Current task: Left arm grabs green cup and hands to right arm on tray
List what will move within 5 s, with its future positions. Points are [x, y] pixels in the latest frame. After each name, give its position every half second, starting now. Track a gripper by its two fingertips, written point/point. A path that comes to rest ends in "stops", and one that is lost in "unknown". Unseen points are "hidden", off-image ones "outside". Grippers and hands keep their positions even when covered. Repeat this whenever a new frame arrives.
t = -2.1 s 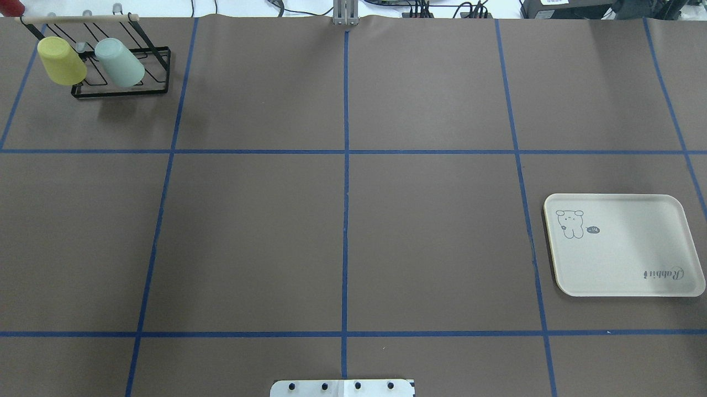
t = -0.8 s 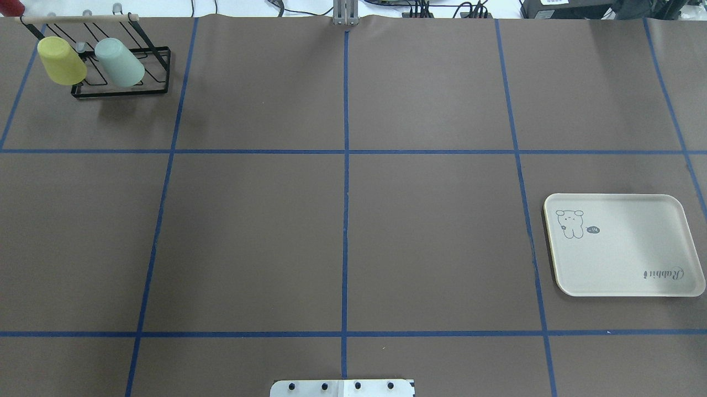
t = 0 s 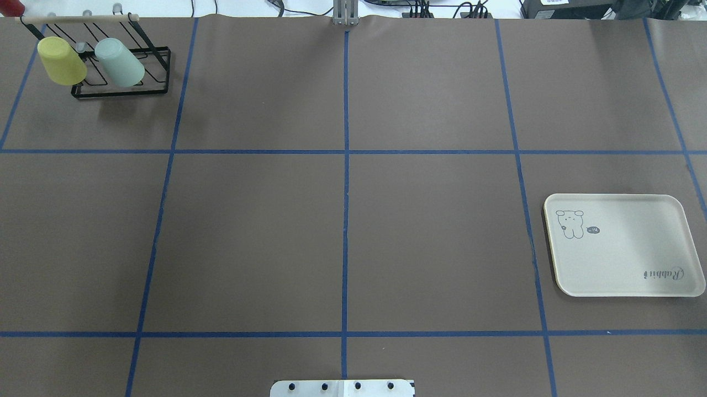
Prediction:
pale green cup: [119, 62] [119, 62] [119, 62] [119, 62] [119, 62] [119, 62] [119, 62] [119, 62] [113, 57] [98, 46] [89, 39]
robot's left gripper: outside outside/[41, 103] [53, 79]/[96, 80] [75, 70]/[116, 72] [87, 70]/[127, 71] [92, 66]/[133, 68] [95, 59]/[136, 62] [97, 59]/[137, 62] [105, 58]/[135, 60] [85, 26]/[116, 27] [59, 32]/[94, 33]
robot's right gripper: outside outside outside outside [705, 174]/outside [705, 173]/outside [704, 173]/outside [704, 173]/outside [704, 172]/outside [703, 171]/outside [696, 171]/outside

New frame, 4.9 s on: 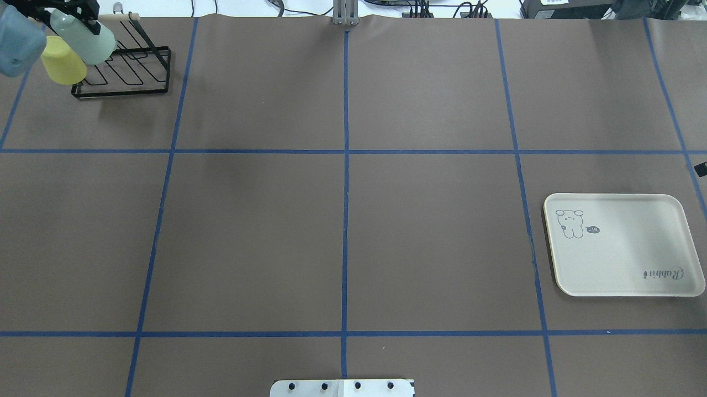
pale green cup: [84, 36] [125, 57] [247, 93] [327, 97] [349, 84] [322, 87] [311, 90] [308, 92] [311, 100] [323, 122] [333, 130]
robot's left gripper: [62, 30]/[96, 31] [99, 51]/[133, 47] [230, 99]/[263, 82] [319, 114]/[347, 82] [332, 105]/[346, 57] [308, 113]/[312, 58] [299, 125]/[301, 67] [304, 125]/[301, 64] [307, 132]/[304, 71] [320, 156]/[320, 96] [326, 160]/[325, 100]
robot's right gripper: [697, 171]/outside [668, 154]/[705, 147] [562, 133]/[597, 139] [478, 121]/[511, 140] [460, 109]/[484, 140] [435, 83]/[446, 132] [404, 101]/[410, 151] [374, 124]/[376, 172] [369, 120]/[368, 165] [369, 110]/[366, 156] [368, 110]/[366, 156]

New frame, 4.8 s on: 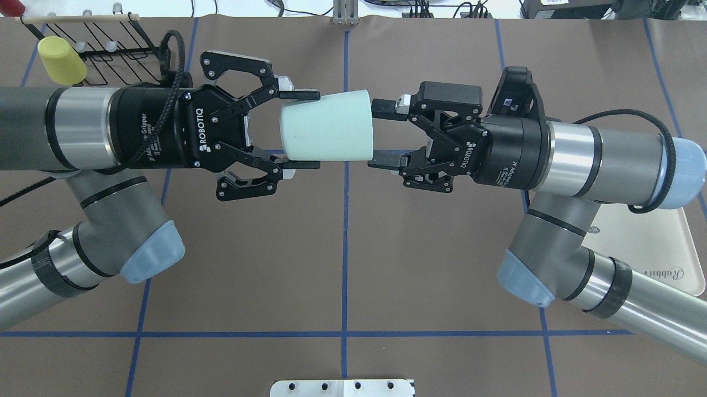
pale green cup: [327, 127] [341, 135] [345, 137] [348, 137] [356, 130] [382, 133] [440, 141] [528, 157] [617, 173] [647, 194] [661, 214]
robot's left gripper: [324, 158]/[323, 98] [336, 165]/[335, 106] [341, 169]/[340, 110] [342, 170]/[340, 110] [331, 182]/[328, 99] [287, 174]/[280, 93] [216, 128]/[209, 53] [165, 101]/[166, 34] [71, 76]/[83, 23] [2, 76]/[27, 41] outside
robot's right gripper: [368, 109]/[366, 156] [368, 114]/[364, 158] [365, 128]/[362, 165] [360, 143]/[358, 159] [362, 150]/[362, 152] [393, 148]/[392, 150] [459, 159]/[459, 161] [555, 152]/[556, 153] [636, 170]/[637, 170] [662, 198]/[663, 198] [675, 211]/[676, 211]

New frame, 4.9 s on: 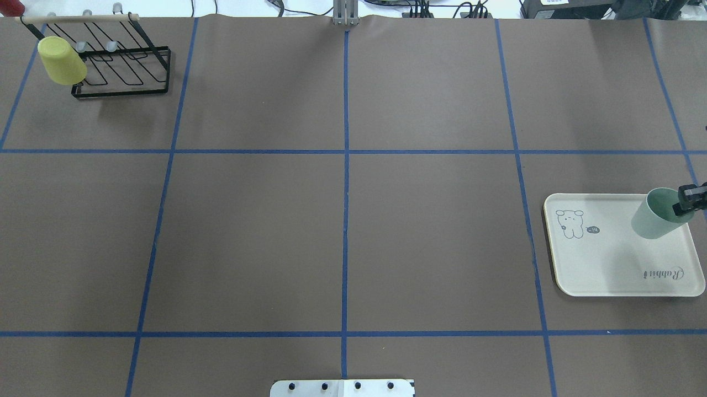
pale green cup: [662, 213] [656, 220] [644, 228] [644, 235] stops
robot's right gripper: [674, 210]/[676, 210] [670, 216]/[672, 216] [655, 225]/[657, 224] [645, 227]/[656, 225] [661, 207]/[702, 202] [704, 181]/outside outside outside outside outside outside

